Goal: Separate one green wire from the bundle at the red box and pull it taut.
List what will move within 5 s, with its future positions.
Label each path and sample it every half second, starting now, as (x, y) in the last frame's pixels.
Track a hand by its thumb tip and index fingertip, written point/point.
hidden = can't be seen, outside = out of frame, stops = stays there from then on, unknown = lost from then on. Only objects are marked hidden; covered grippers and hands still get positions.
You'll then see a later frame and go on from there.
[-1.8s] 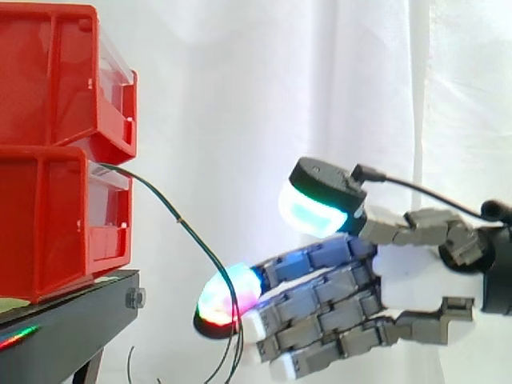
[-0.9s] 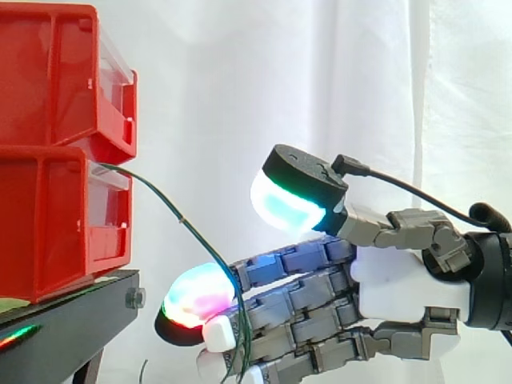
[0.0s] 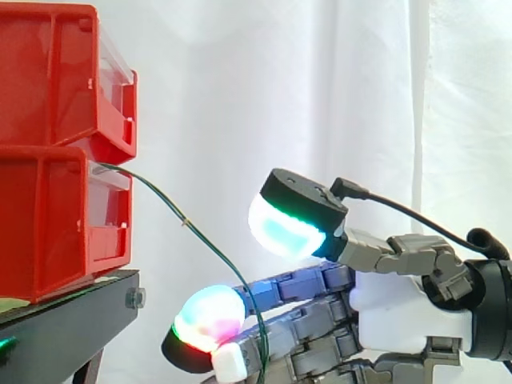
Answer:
green wire bundle: (232, 266) (231, 265) (231, 266) (235, 261) (242, 257) (248, 253) (255, 247) (260, 241) (264, 240) (267, 236) (268, 220)
five-fingered robot hand: (270, 234)/(205, 310) (262, 234)/(210, 298) (258, 235)/(207, 296) (247, 219)/(194, 265) (249, 207)/(198, 250) (255, 197)/(208, 242) (254, 186)/(207, 234) (247, 172)/(201, 224) (247, 178)/(206, 229) (248, 186)/(213, 232) (243, 178)/(216, 216)

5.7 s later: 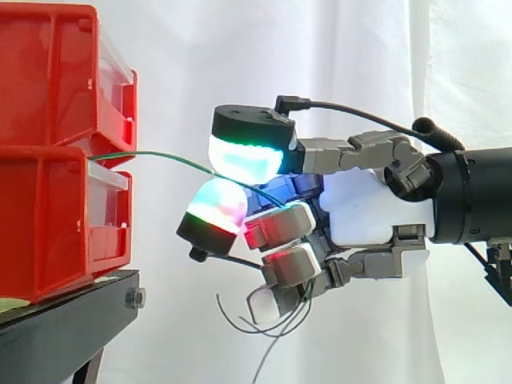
green wire bundle: (270, 198) (267, 178) (290, 174) (286, 177) (286, 174) (286, 172) (287, 172) (290, 170) stops
five-fingered robot hand: (237, 166)/(219, 194) (240, 149)/(222, 174) (261, 145)/(243, 177) (265, 154)/(246, 178) (264, 139)/(246, 178) (258, 146)/(244, 174) (263, 134)/(242, 174) (268, 149)/(244, 170) (272, 150)/(245, 170) (267, 147)/(252, 172) (269, 148)/(254, 172)

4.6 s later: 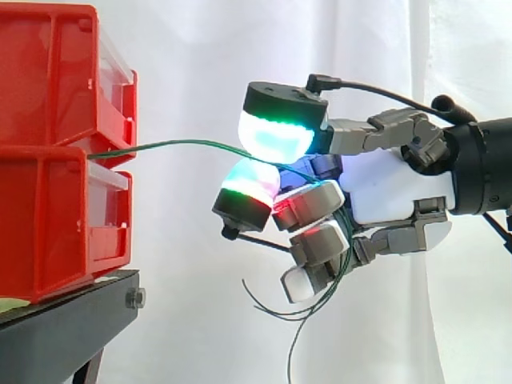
green wire bundle: (292, 170) (292, 169) (294, 169) (291, 166) (296, 167) (306, 168) (300, 169) (298, 170) (296, 165) (294, 160) (294, 158)
five-fingered robot hand: (266, 146)/(254, 172) (267, 147)/(254, 172) (261, 143)/(254, 171) (261, 139)/(253, 168) (262, 134)/(253, 169) (259, 123)/(253, 170) (264, 122)/(249, 170) (266, 143)/(250, 170) (262, 139)/(247, 165) (259, 134)/(245, 160) (258, 133)/(244, 158)

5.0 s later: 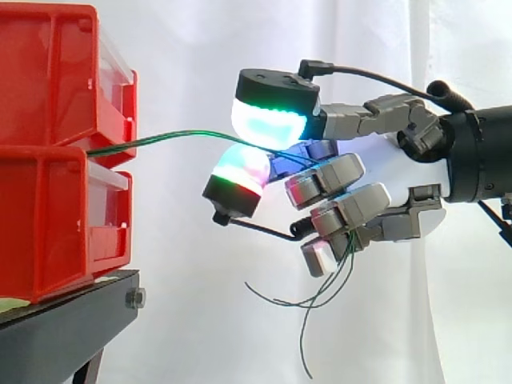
green wire bundle: (294, 158) (295, 161) (296, 164) (297, 166) (296, 166) (300, 168) (312, 185) (302, 153) (297, 146) (301, 170) (298, 168)
five-fingered robot hand: (258, 133)/(244, 158) (262, 135)/(246, 162) (265, 138)/(246, 166) (261, 141)/(246, 167) (262, 140)/(247, 167) (269, 146)/(250, 172) (270, 163)/(262, 192) (264, 123)/(252, 158) (254, 115)/(246, 150) (260, 141)/(248, 171) (261, 129)/(244, 171)

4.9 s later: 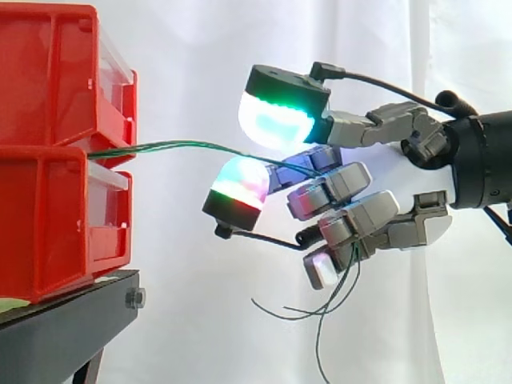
green wire bundle: (298, 168) (298, 167) (297, 163) (298, 170) (298, 166) (298, 165) (290, 134) (309, 156) (308, 143) (306, 118) (306, 117)
five-fingered robot hand: (264, 131)/(244, 171) (257, 131)/(244, 169) (258, 138)/(243, 164) (261, 147)/(246, 171) (268, 134)/(246, 167) (267, 135)/(246, 166) (259, 102)/(239, 138) (281, 134)/(266, 160) (289, 120)/(267, 149) (288, 99)/(270, 123) (298, 106)/(270, 124)

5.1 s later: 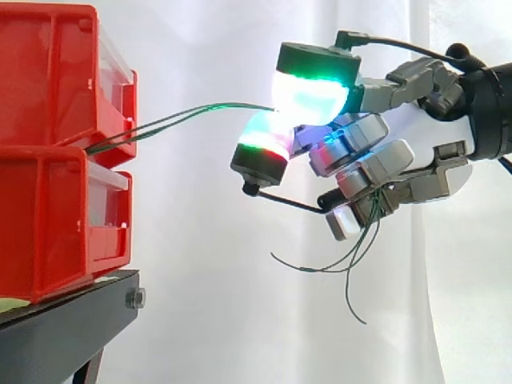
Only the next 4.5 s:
green wire bundle: (306, 117) (306, 119) (302, 102) stops
five-fingered robot hand: (300, 108)/(270, 124) (286, 100)/(269, 126) (278, 79)/(266, 109) (276, 72)/(266, 111) (280, 81)/(268, 110) (285, 80)/(269, 110) (280, 82)/(268, 109) (277, 82)/(267, 109) stops

